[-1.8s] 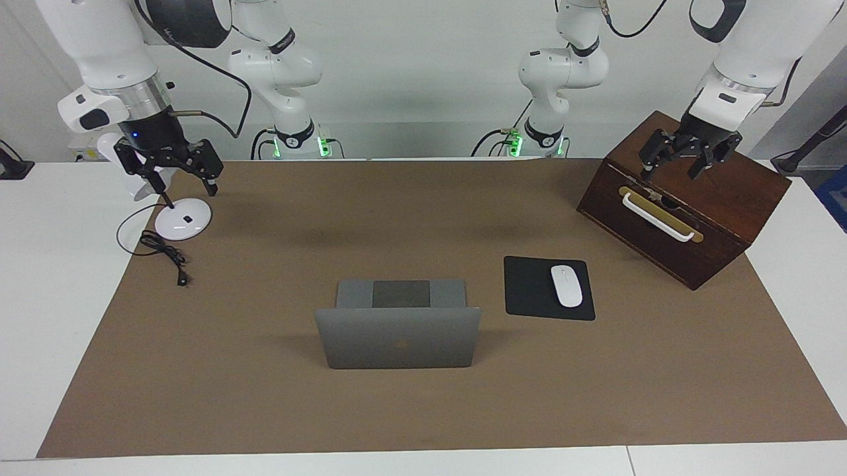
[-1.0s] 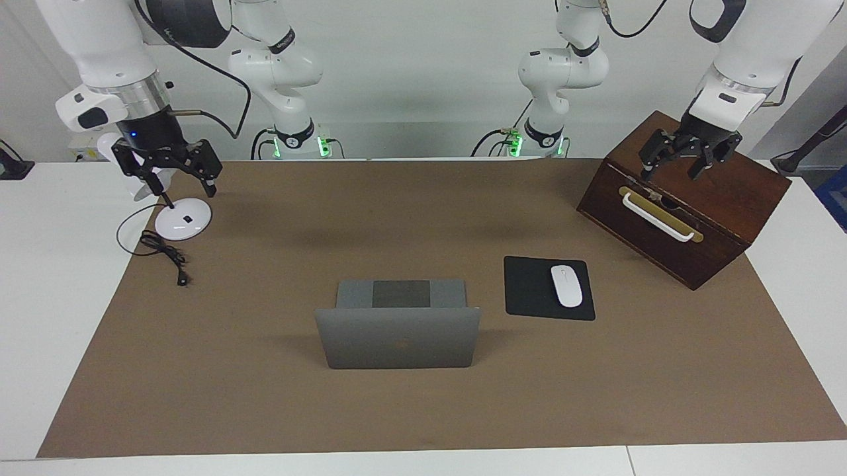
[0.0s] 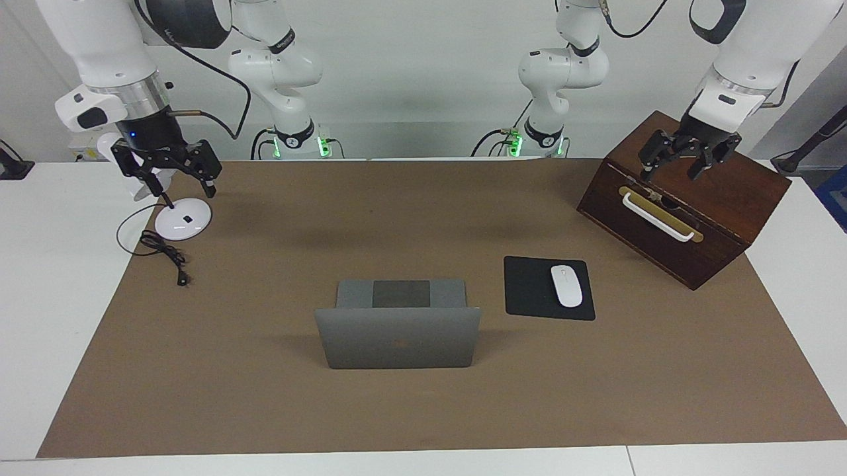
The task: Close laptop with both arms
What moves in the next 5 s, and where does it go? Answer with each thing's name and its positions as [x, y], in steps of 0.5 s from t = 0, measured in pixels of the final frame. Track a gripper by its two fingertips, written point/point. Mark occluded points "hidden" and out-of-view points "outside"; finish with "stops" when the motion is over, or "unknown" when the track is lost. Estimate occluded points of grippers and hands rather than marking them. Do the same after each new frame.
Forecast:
robot's left gripper: [648, 178]/[690, 177] [648, 178]/[691, 177] [649, 178]/[691, 176] [661, 186]/[675, 185] [674, 198]/[674, 198] [659, 223]/[660, 223] [594, 256]/[594, 256] [521, 265]/[522, 265] [482, 271]/[482, 271] [463, 287]/[463, 288] [458, 290]/[459, 290]
robot's right gripper: [161, 194]/[210, 195] [160, 194]/[210, 195] [156, 197]/[207, 197] [156, 199]/[207, 198] [151, 204]/[204, 202] [146, 213]/[195, 210] [157, 243]/[163, 243] [217, 275]/[218, 275] [256, 300]/[257, 300] [309, 316]/[310, 316] [364, 310]/[364, 310]

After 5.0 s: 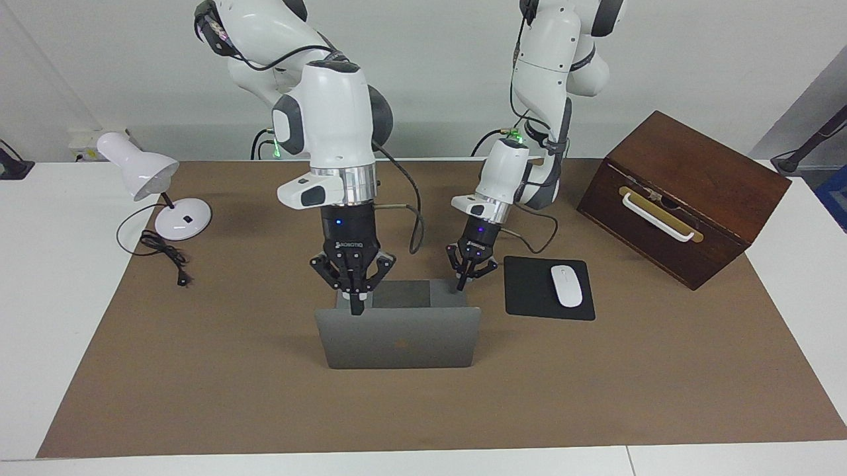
robot's right gripper: [361, 311]/[362, 311] [376, 310]/[376, 310] [361, 340]/[362, 340] [382, 336]/[382, 336] [388, 337]/[389, 337] [390, 341]/[391, 341] [398, 339]/[399, 339] [401, 328]/[402, 328] [403, 309]/[404, 309] [395, 302]/[395, 302] [390, 281]/[391, 282]

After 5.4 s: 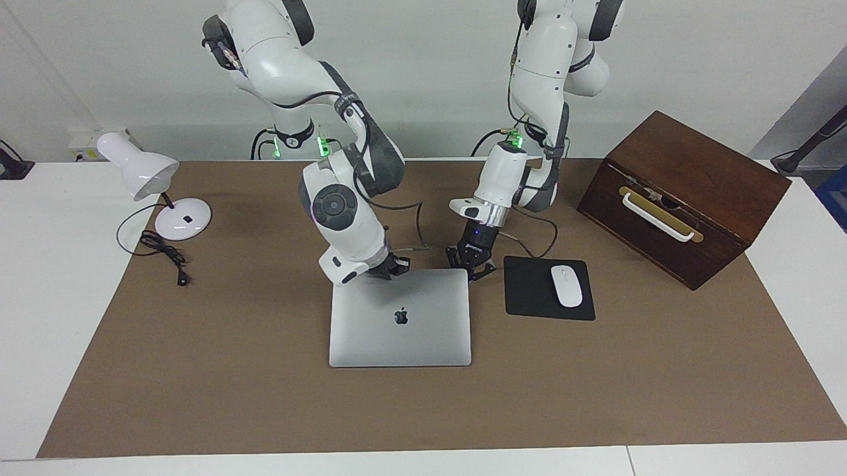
robot's left gripper: [458, 292]/[458, 292] [458, 292]/[458, 292] [458, 292]/[458, 292] [458, 292]/[458, 292] [458, 292]/[458, 292] [459, 292]/[459, 292] [476, 280]/[476, 280] [504, 254]/[505, 254] [552, 227]/[564, 231] [598, 198]/[640, 205] [654, 193]/[693, 193]
robot's right gripper: [388, 276]/[388, 276] [388, 274]/[388, 274] [389, 274]/[389, 274] [391, 274]/[391, 274] [380, 268]/[381, 268] [350, 265]/[351, 265] [285, 254]/[291, 254] [166, 227]/[217, 223] [130, 202]/[187, 199] [147, 194]/[201, 193] [149, 193]/[203, 193]

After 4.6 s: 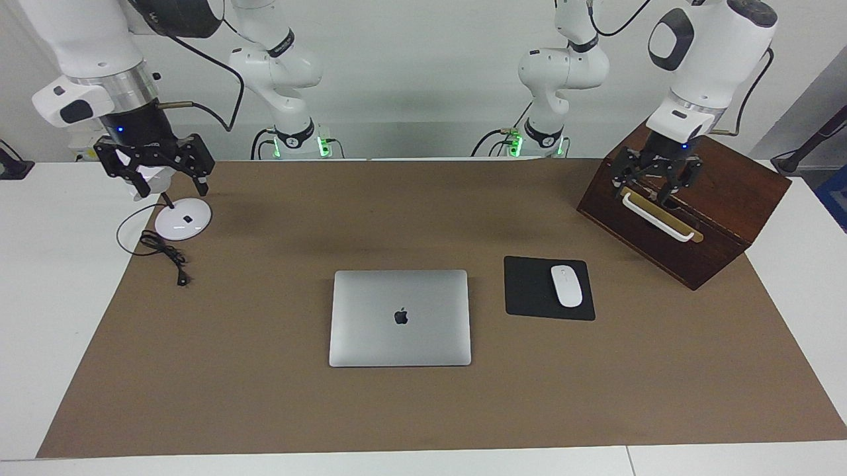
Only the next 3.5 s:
robot's left gripper: [614, 196]/[656, 201] [657, 192]/[696, 192] [664, 170]/[708, 171] [649, 171]/[691, 172] [643, 172]/[685, 174] stops
robot's right gripper: [148, 194]/[202, 193] [150, 193]/[204, 192] [151, 191]/[205, 191] [157, 189]/[209, 188] [165, 194]/[215, 193] [170, 196]/[219, 195] stops

